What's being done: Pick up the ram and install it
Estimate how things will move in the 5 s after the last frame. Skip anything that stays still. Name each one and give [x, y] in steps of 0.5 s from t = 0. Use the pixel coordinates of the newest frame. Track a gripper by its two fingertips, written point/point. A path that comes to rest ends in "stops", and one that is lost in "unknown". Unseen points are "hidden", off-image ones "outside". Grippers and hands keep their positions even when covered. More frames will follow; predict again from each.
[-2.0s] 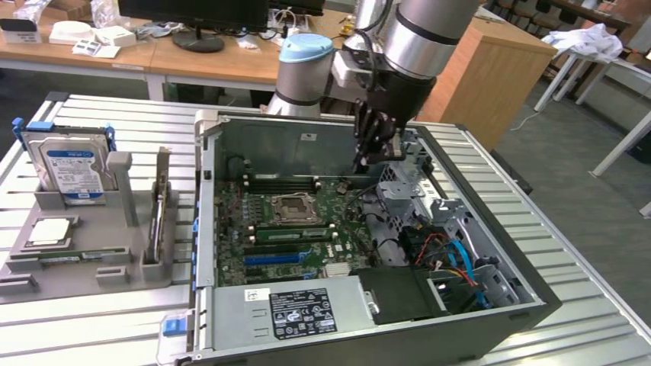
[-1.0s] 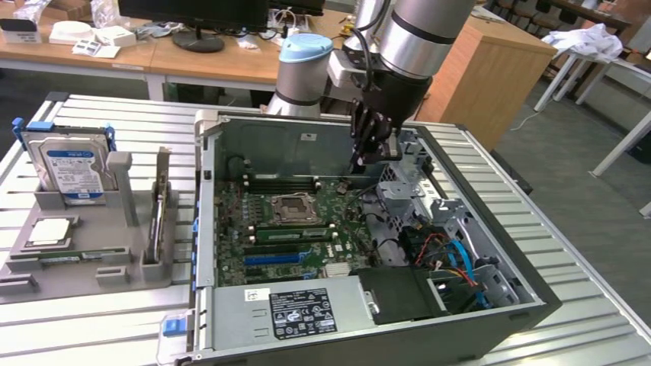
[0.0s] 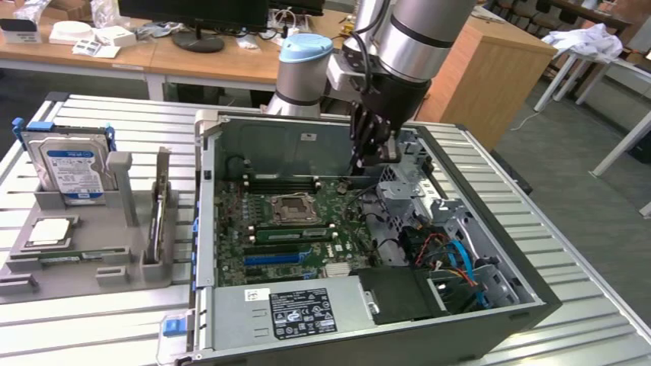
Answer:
gripper: [354, 173]/[354, 173] [353, 175]/[353, 176] [352, 178]/[352, 178] [351, 180]/[351, 181] [351, 182]/[351, 182] [351, 182]/[351, 182] [351, 182]/[351, 182] [350, 183]/[350, 184] [349, 187]/[349, 187] [348, 191]/[348, 191] [346, 195]/[346, 195]

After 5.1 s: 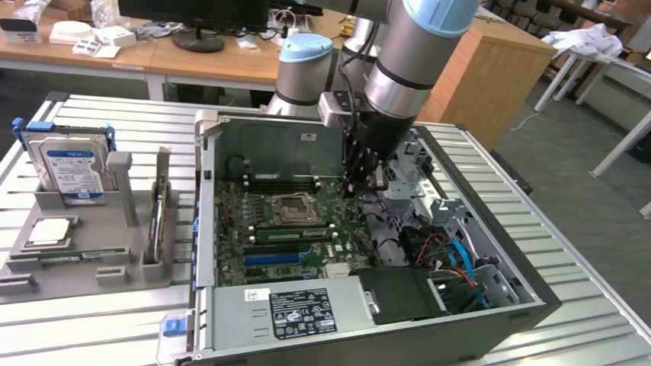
gripper: [346, 196]/[346, 196] [346, 196]/[346, 197] [345, 197]/[345, 197] [344, 200]/[344, 200] [343, 203]/[343, 203] [342, 205]/[343, 206] stops

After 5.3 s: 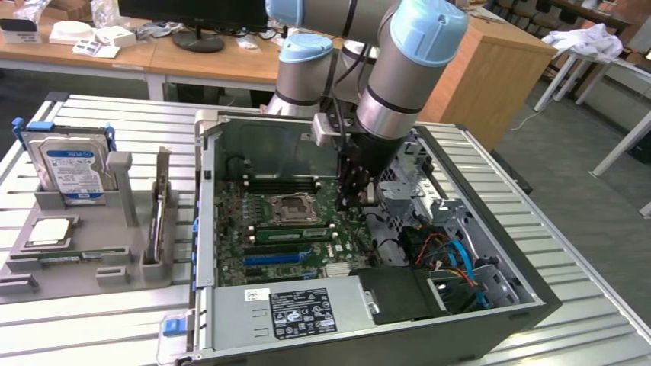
gripper: [340, 210]/[340, 210] [340, 212]/[340, 212] [339, 213]/[339, 214] [338, 215]/[339, 215] [338, 216]/[338, 216] [338, 218]/[338, 218] [337, 219]/[337, 219] stops

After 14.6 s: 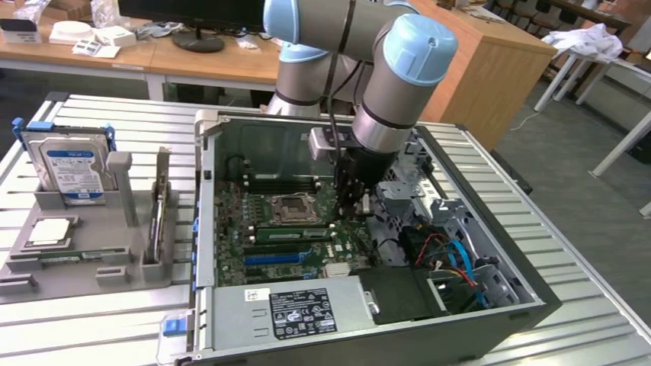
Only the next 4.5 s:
gripper: [337, 219]/[337, 219] [332, 219]/[332, 219] [324, 219]/[324, 219] [317, 219]/[317, 219] [310, 219]/[310, 219] [304, 219]/[305, 220] [298, 219]/[298, 220] [295, 220]/[295, 220] [292, 220]/[292, 220] [289, 220]/[289, 220]

